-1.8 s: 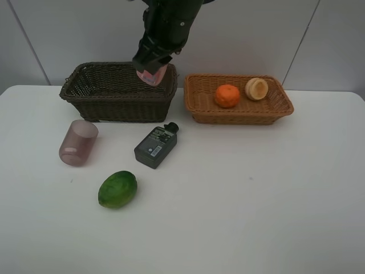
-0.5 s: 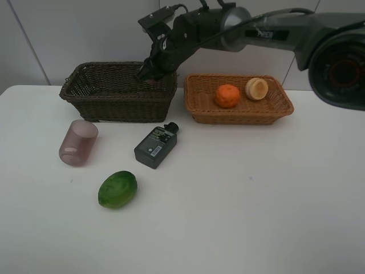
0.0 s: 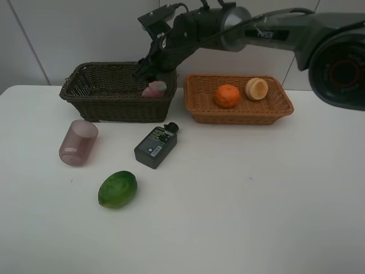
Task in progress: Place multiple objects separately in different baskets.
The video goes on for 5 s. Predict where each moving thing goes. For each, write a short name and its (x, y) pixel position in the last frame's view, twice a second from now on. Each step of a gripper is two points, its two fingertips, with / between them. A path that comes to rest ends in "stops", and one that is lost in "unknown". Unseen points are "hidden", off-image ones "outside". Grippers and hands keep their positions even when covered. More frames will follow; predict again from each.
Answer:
right gripper: (141, 82)/(165, 75) (141, 81)/(165, 73) (157, 56)/(175, 48) (166, 42)/(180, 34) outside outside outside outside outside outside outside

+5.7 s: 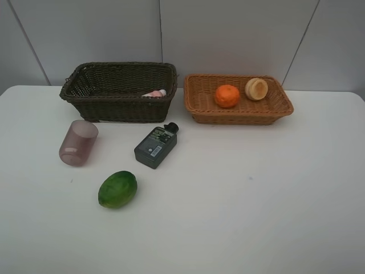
left gripper: outside outside outside outside outside outside outside outside (98, 156)/(131, 180) (99, 167)/(129, 192) (102, 175)/(130, 199)

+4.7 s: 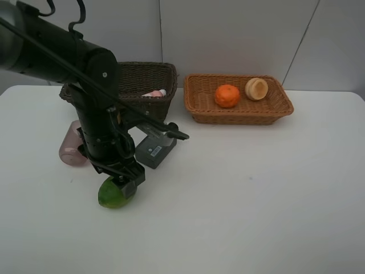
green mango: (117, 190) (117, 190) (117, 190) (117, 190) (116, 190) (115, 190) (113, 182) (124, 154) (160, 110) (194, 72) (206, 79)
left gripper: (100, 172)/(128, 197) (103, 176)/(131, 200) (105, 179)/(132, 202) (104, 183)/(130, 207) (104, 185)/(128, 205) (104, 184)/(128, 203) (102, 176)/(127, 194) (114, 148)/(140, 164) (150, 105)/(176, 118) (183, 68)/(208, 78) (196, 76)/(218, 85)

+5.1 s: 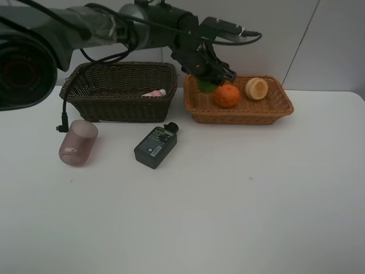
green mango: (208, 80) (209, 80) (207, 84) (205, 87) (202, 91) stops
left gripper: (198, 77)/(220, 86) (199, 77)/(221, 86) (193, 75)/(218, 85) (187, 73)/(216, 84) (181, 71)/(213, 83) (127, 84)/(165, 92) (74, 98)/(118, 101) (20, 112)/(70, 110) (36, 124)/(80, 122) (51, 133)/(90, 133) (50, 134)/(88, 133)

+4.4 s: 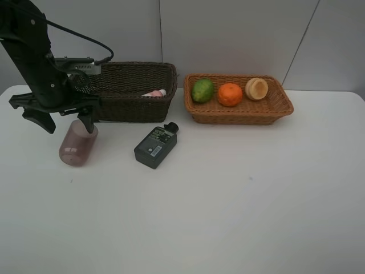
translucent pink cup: (78, 143) (78, 143) (78, 143) (76, 143) (74, 144) (75, 144) (77, 144) (78, 144) (77, 143) (76, 142) (70, 129)
left gripper: (51, 133)/(91, 132) (51, 134)/(89, 133) (52, 133)/(89, 133) (55, 137)/(91, 137) (58, 144)/(93, 144) (59, 145)/(96, 148) (61, 146)/(96, 148) (63, 148)/(96, 150) (65, 147)/(95, 150) (63, 146)/(95, 149) (59, 131)/(91, 134)

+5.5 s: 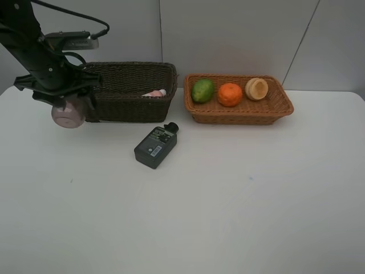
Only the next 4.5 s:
translucent pink cup: (71, 107) (79, 71) (89, 57) (100, 65) (101, 70) (101, 71) (101, 82) stops
left gripper: (60, 107)/(92, 109) (68, 68)/(99, 70) (79, 55)/(108, 57) (91, 65)/(116, 65) (93, 72)/(115, 71) (92, 72)/(115, 71) (86, 71)/(117, 71) (83, 68)/(114, 70) (76, 59)/(108, 64) (85, 58)/(118, 65)

